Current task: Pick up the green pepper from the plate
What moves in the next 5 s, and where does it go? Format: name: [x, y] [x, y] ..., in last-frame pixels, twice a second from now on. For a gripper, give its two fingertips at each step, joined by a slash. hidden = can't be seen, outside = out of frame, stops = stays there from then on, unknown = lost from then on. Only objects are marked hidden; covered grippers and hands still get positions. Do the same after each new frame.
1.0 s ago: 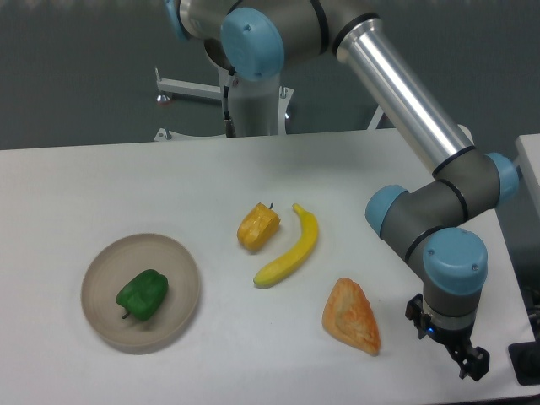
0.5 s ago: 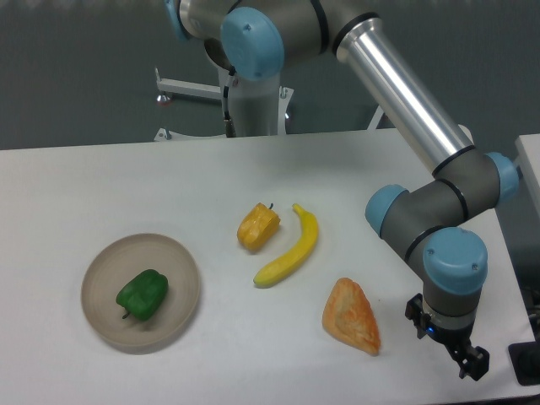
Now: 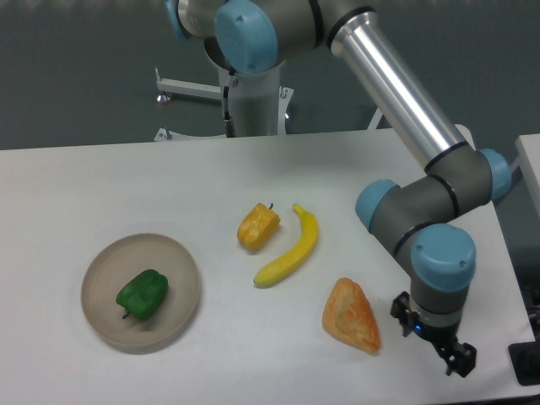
green bell pepper: [143, 294] [143, 294] [143, 294] [143, 294] [143, 294] [143, 294] [143, 294] [142, 295] [141, 296] [155, 294] [227, 285]
gripper: [457, 373]/[415, 336] [374, 343]/[330, 314] [274, 316]/[228, 293] [205, 303]/[158, 286] [181, 297]/[139, 278] [173, 292]/[131, 272] [169, 294]/[128, 273] [167, 298]/[127, 277] [156, 296]/[136, 286] [154, 294]/[137, 285] [224, 286]/[207, 275]

